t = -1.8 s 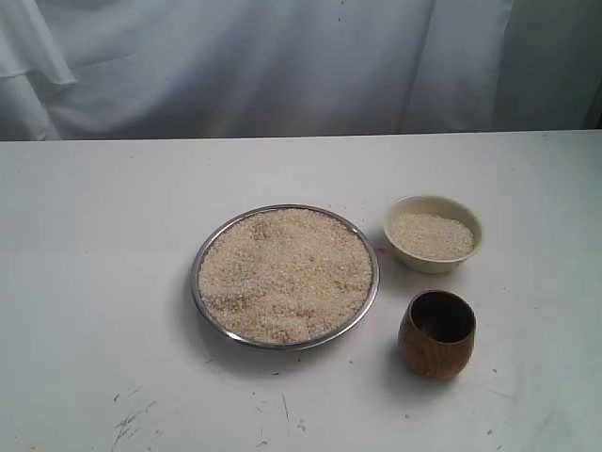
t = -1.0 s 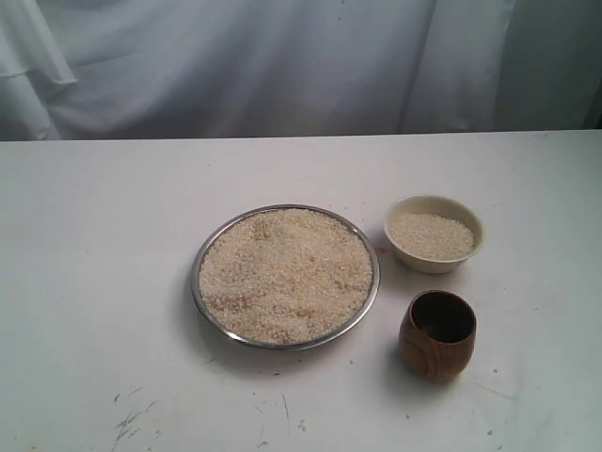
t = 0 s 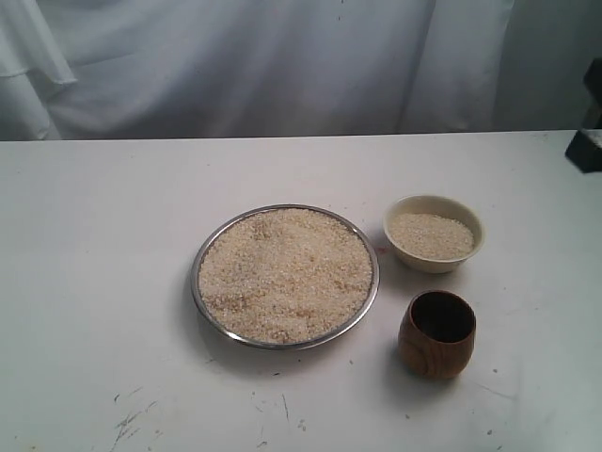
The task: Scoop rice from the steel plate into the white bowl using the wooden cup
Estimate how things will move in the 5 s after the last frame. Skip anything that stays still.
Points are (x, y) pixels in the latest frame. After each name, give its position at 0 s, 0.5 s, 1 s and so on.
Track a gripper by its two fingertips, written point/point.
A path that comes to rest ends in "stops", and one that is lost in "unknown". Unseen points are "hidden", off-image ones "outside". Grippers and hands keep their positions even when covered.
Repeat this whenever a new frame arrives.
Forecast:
robot's right gripper: outside (500, 206)/(500, 206) (474, 245)/(474, 245) (489, 248)/(489, 248) (478, 270)/(478, 270) (472, 293)/(472, 293) (481, 253)/(481, 253) (456, 305)/(456, 305) (448, 288)/(488, 264) (455, 262)/(500, 259) (441, 274)/(498, 263)

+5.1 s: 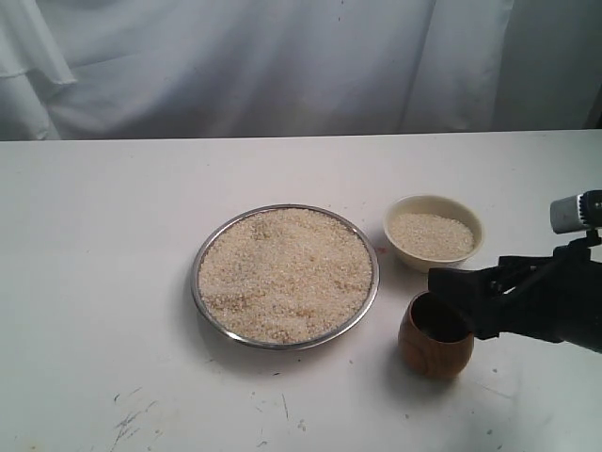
wooden cup: (436, 334) (436, 334) (436, 334) (436, 334) (437, 318) (438, 290) (398, 205) (325, 218) (321, 246) (321, 232) (304, 242)
robot's right gripper: (437, 276)/(502, 263) (418, 339)/(480, 294) (429, 346)/(493, 299) (421, 350)/(482, 308) (414, 341)/(463, 311) (416, 306)/(470, 282) (368, 194)/(423, 164) (300, 231)/(346, 197) (294, 256)/(336, 222) (296, 230)/(340, 196) (288, 269)/(308, 209)

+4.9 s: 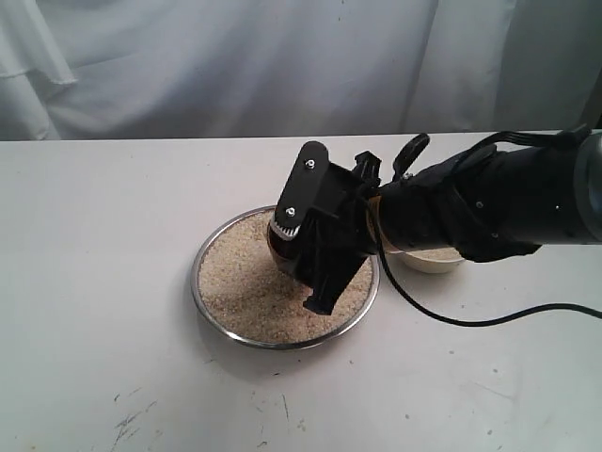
wooden cup: (304, 242) hidden hidden (301, 182) (312, 178) (328, 214) (326, 249) (322, 256) (328, 255) stops
robot's right gripper: (288, 266)/(311, 208) (309, 252)/(323, 190) (306, 253)/(320, 190) (271, 191)/(321, 140) (297, 213)/(338, 155) (313, 235)/(336, 176) (300, 266)/(316, 211) (284, 273)/(302, 219) (275, 268)/(301, 209) (338, 195)/(346, 184) (397, 255)/(397, 255)

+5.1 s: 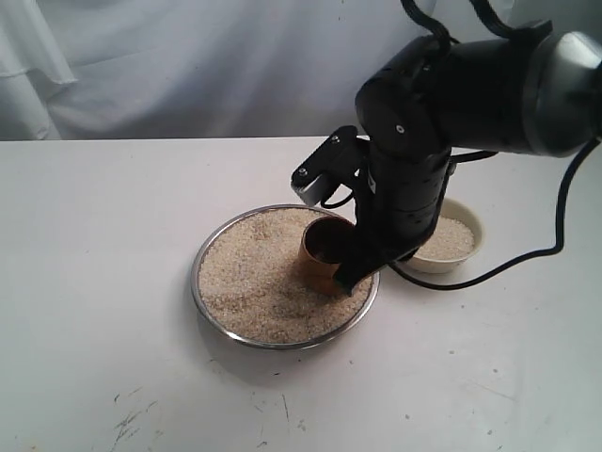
wooden cup: (330, 255) (321, 253) (311, 250) (307, 249) (306, 248) (305, 248) (300, 246) stops
robot's right gripper: (389, 260)/(389, 260) (366, 253)/(366, 253) (338, 232)/(338, 232) (315, 227)/(315, 227) (308, 231)/(308, 231) (296, 214)/(296, 214) (302, 216)/(302, 216) (310, 239)/(339, 211) (296, 256)/(340, 212) (296, 254)/(333, 207) (302, 255)/(339, 210)

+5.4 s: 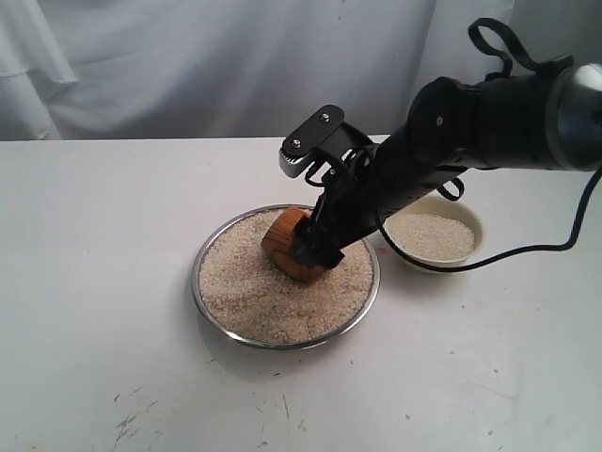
wooden cup: (299, 245) (299, 245) (299, 245) (299, 245) (307, 239) (316, 232) (325, 229) (333, 228) (334, 232) (324, 245) (313, 257)
robot's right gripper: (299, 253)/(337, 210) (296, 268)/(335, 227) (291, 274)/(331, 236) (289, 270)/(328, 235) (290, 247)/(328, 207) (312, 255)/(339, 203) (356, 258)/(359, 195) (362, 237)/(342, 173) (355, 224)/(325, 171) (358, 234)/(325, 184) (335, 260)/(296, 214)

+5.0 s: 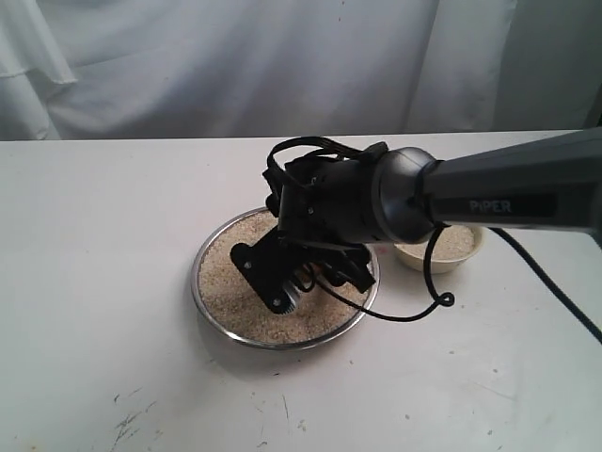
wooden cup: (313, 257) (300, 267) (290, 267) (281, 260) (275, 250) (269, 240) (275, 243) (281, 250) (281, 255) (280, 259) (278, 261)
robot's right gripper: (335, 260)/(296, 214) (321, 273)/(282, 226) (316, 281)/(283, 229) (297, 289)/(278, 230) (283, 282)/(287, 223) (275, 268)/(295, 215) (274, 242)/(303, 196) (289, 279)/(310, 230) (295, 286)/(301, 229) (294, 290)/(287, 233) (292, 287)/(285, 230)

